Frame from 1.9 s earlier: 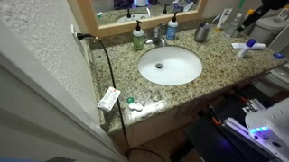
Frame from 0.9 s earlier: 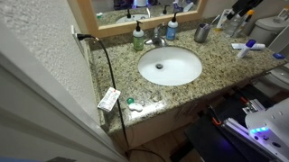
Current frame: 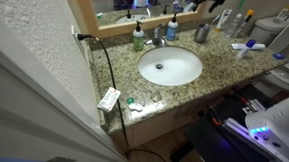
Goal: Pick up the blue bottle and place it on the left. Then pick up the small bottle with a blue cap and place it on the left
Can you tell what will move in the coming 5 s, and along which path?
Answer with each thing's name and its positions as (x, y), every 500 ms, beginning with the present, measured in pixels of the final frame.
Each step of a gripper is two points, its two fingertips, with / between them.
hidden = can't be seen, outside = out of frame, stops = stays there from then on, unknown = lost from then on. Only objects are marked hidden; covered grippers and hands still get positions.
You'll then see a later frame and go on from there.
blue pump soap bottle: (172, 28) (172, 28) (172, 28) (172, 28) (172, 28) (172, 28) (172, 28) (177, 12) (182, 3) (159, 15) (148, 27)
gripper: (209, 11)/(194, 10) (190, 18)/(177, 16) (188, 17)/(175, 16) (181, 17)/(169, 16) (182, 19)/(170, 18) (178, 20)/(171, 19) (176, 20)/(172, 20) (182, 2)/(178, 1) outside outside (151, 10)/(147, 11)

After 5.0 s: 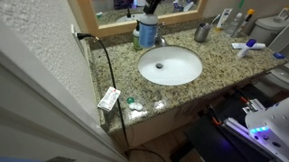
blue pump soap bottle: (148, 27) (145, 32) (141, 37) (135, 39) (129, 42) stops
gripper: (151, 10)/(147, 11) (137, 24)/(132, 25) (143, 30)/(139, 32) (137, 27)/(133, 28) (131, 34)/(126, 35) (131, 35)/(126, 36) (132, 26)/(120, 28) outside/(141, 4) outside outside outside

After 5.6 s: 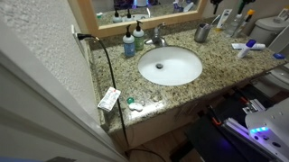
small white bottle with blue cap: (247, 49) (247, 49) (247, 49) (247, 49) (247, 49) (247, 49) (247, 49) (247, 50) (242, 39) (246, 20) (225, 23)
gripper: (238, 13)/(216, 13) (256, 24)/(233, 23) (266, 30)/(246, 26) (280, 35)/(261, 28) (265, 42)/(252, 35) (258, 45)/(249, 37) (255, 46)/(248, 40) (252, 46)/(249, 43) (248, 34)/(243, 31) (256, 14)/(249, 10) (228, 17)/(220, 14)

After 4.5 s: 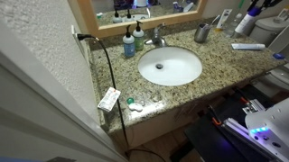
small white bottle with blue cap: (247, 20) (227, 22) (203, 25) (176, 29) (164, 38) (154, 44) (145, 50) (135, 56) (129, 64) (128, 69) (128, 70)
gripper: (256, 14)/(249, 10) (230, 17)/(222, 14) (219, 20)/(210, 18) (181, 18)/(171, 15) (173, 31)/(163, 30) (156, 39)/(147, 37) (141, 47)/(133, 45) (137, 49)/(129, 46) (131, 63)/(124, 60) (131, 67)/(125, 65) (131, 67)/(121, 62)

